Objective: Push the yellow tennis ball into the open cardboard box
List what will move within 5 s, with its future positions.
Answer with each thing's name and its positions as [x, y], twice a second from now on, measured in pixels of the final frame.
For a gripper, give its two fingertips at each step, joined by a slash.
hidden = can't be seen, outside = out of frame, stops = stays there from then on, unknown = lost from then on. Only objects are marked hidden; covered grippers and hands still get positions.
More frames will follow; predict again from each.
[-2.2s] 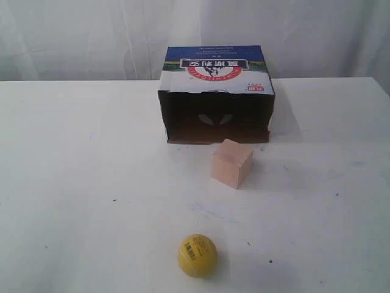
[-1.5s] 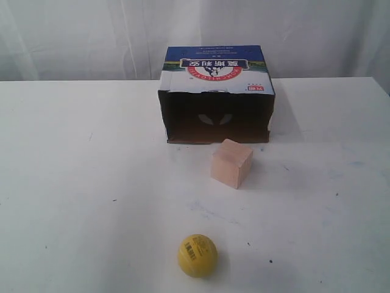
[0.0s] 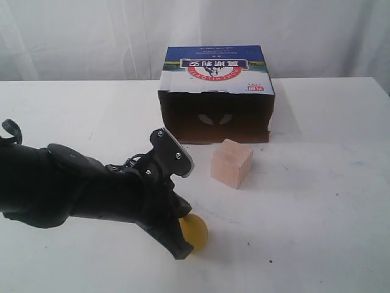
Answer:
yellow tennis ball: [190, 233] [185, 235] [181, 237] [174, 239] [173, 238] [173, 226] [172, 207] [171, 196] [172, 188] [176, 181] [171, 181]
robot's left gripper: [188, 208]/[190, 209] [176, 163]/[178, 164] [204, 199]/[205, 201] [135, 190]/[138, 191] [155, 230]/[157, 232] [193, 217]/[195, 219] [176, 178]/[178, 179] [168, 169]/[170, 171] [176, 166]/[178, 168] [186, 149]/[187, 150] [174, 127]/[176, 128]

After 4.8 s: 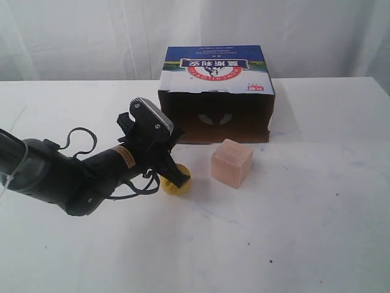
yellow tennis ball: [175, 179] [165, 181] [176, 169] [182, 160] [180, 150] [177, 143] [168, 143] [148, 144] [121, 133] [123, 134] [132, 144]
robot's left gripper: [184, 132]/[185, 133] [154, 170]/[156, 171] [183, 139]/[184, 140] [179, 137]/[180, 138] [180, 163]/[182, 164] [183, 168]/[185, 169] [165, 166]/[166, 167] [135, 165]/[137, 166] [115, 90]/[117, 91] [134, 110]/[135, 111] [142, 101]/[143, 102]

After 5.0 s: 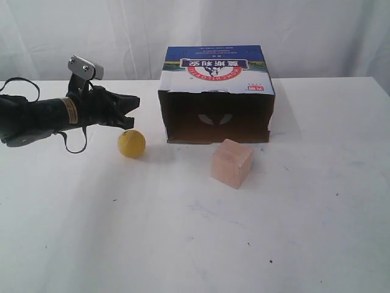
yellow tennis ball: [132, 144] [140, 148] [155, 155] [161, 152] [166, 148] [172, 145] [179, 143] [182, 143] [183, 144] [180, 144] [175, 144]
robot's left gripper: [142, 101]/[143, 102] [135, 133]/[136, 133] [163, 136]/[164, 137] [175, 128]/[177, 129] [160, 132]/[162, 133] [181, 139]/[183, 139] [196, 130]/[197, 131] [200, 134]/[201, 135] [199, 133]/[200, 134] [200, 135]/[202, 136] [201, 118]/[202, 119]

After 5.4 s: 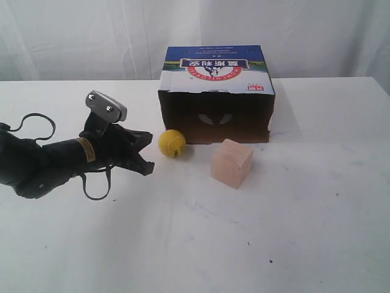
yellow tennis ball: [172, 143] [172, 142] [176, 138] [181, 133] [183, 128] [195, 125] [194, 113] [186, 96] [184, 93] [191, 100] [194, 101]
robot's left gripper: [151, 136]/[152, 137] [159, 154]/[160, 155] [172, 139]/[173, 140] [183, 128]/[184, 129] [188, 116]/[189, 117] [193, 115]/[195, 116] [201, 153]/[202, 154] [120, 165]/[122, 165] outside outside outside

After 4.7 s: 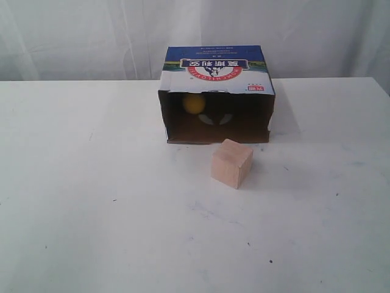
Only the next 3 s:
yellow tennis ball: [194, 103] [193, 99] [193, 96] [193, 93] [195, 93] [192, 97] [193, 103]

